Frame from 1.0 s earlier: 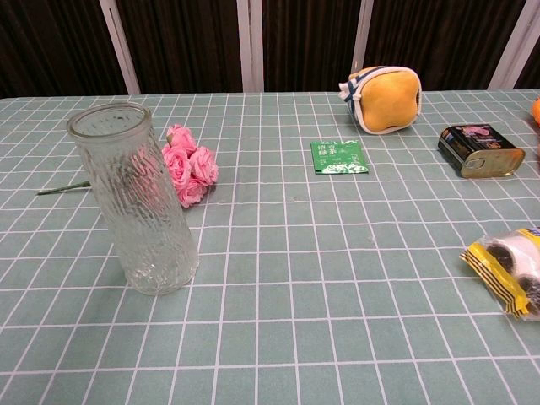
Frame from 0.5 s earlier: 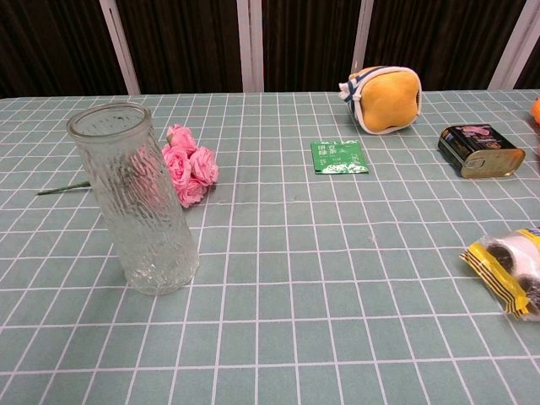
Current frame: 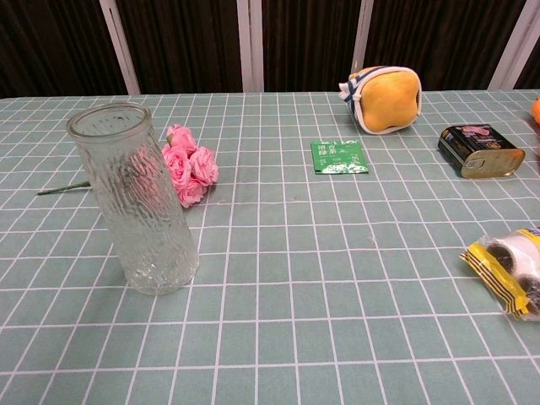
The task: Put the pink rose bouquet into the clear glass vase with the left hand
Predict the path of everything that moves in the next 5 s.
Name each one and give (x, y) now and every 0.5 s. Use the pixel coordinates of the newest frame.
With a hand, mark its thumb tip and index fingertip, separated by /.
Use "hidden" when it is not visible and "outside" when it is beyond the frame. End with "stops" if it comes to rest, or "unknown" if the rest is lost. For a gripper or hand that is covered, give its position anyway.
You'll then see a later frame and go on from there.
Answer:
pink rose bouquet: (148, 170) (148, 170) (148, 170) (148, 170) (148, 170) (148, 170) (143, 167) (94, 97) (22, 7) (45, 11) (79, 31)
left five-fingered robot hand: outside outside outside (72, 172)/(103, 102) (125, 180)/(154, 121) (138, 181)/(168, 135) (142, 173)/(165, 135) (105, 127)/(127, 81) outside outside outside

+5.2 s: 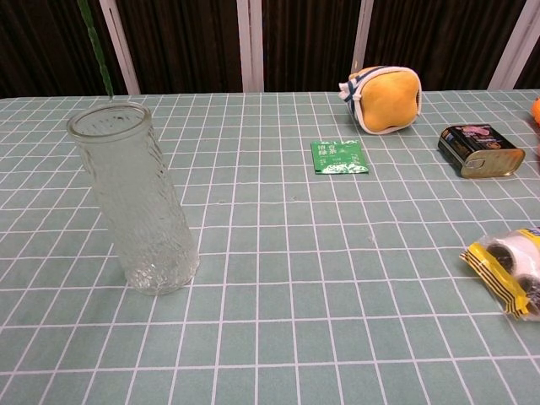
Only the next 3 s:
pink rose bouquet: (94, 44) (88, 52) (73, 55) (75, 71) (83, 91) stops

